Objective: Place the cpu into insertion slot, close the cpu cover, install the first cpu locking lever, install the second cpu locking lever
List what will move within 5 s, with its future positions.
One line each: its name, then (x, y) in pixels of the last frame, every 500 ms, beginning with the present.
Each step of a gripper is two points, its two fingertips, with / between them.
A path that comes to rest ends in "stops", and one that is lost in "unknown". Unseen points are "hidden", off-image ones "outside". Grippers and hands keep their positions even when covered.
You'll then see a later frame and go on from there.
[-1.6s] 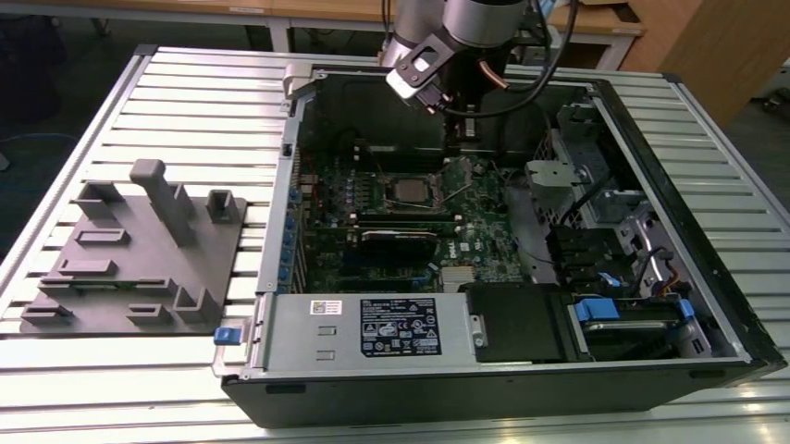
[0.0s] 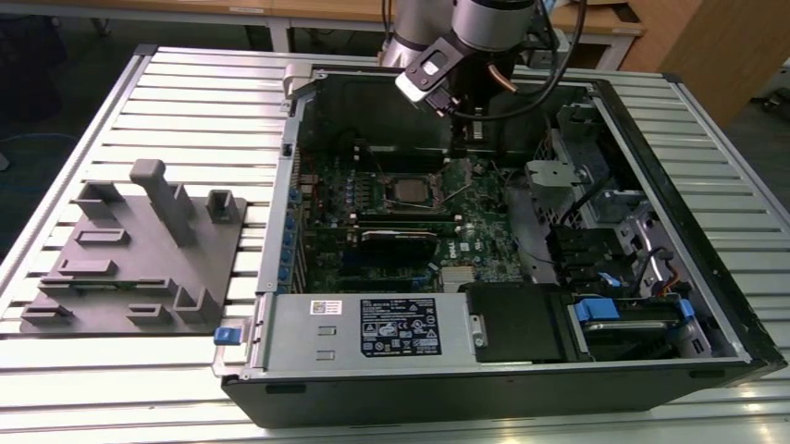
gripper: (455, 165)/(455, 165) (457, 166)/(456, 166) (460, 167)/(460, 166) (464, 167)/(464, 167) (470, 168)/(470, 168) (475, 169)/(475, 169) (479, 171)/(479, 171) (481, 173)/(481, 173) (480, 178)/(480, 177) stops

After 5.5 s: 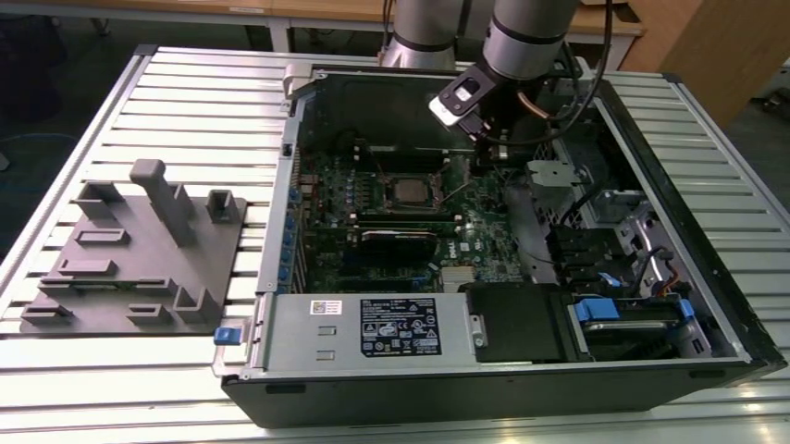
metal CPU locking lever: (457, 187) (454, 186) (452, 185) (450, 184) (449, 183) (448, 183) (448, 182) (447, 181) (446, 181) stops
gripper: (476, 179)/(476, 179) (472, 179)/(472, 179) (467, 179)/(467, 179) (464, 179)/(464, 179) (461, 179)/(461, 179) (460, 179)/(460, 179) (459, 179)/(459, 179) (458, 179)/(458, 179) (457, 179)/(457, 179) (452, 182)/(451, 181) (448, 183)/(448, 183)

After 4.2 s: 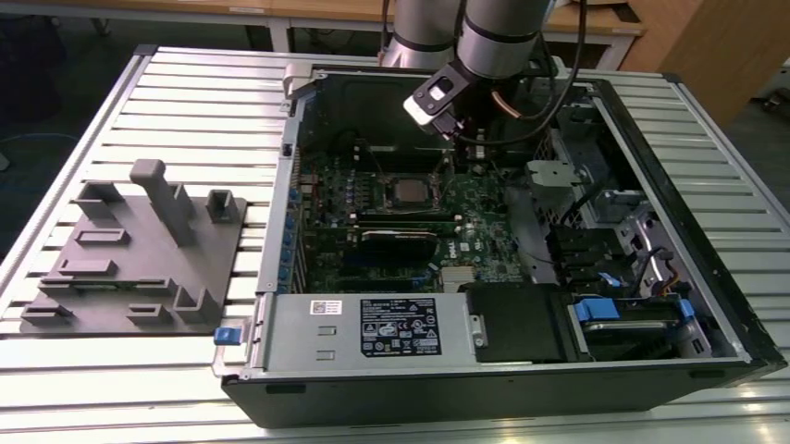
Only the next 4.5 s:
metal CPU locking lever: (446, 181) (442, 181) (439, 180) (437, 180) (435, 180) (433, 180) stops
gripper: (457, 179)/(457, 179) (451, 182)/(451, 181) (446, 184)/(446, 184) (446, 184)/(446, 184) (446, 184)/(446, 184) (439, 184)/(439, 184) (435, 184)/(435, 184) stops

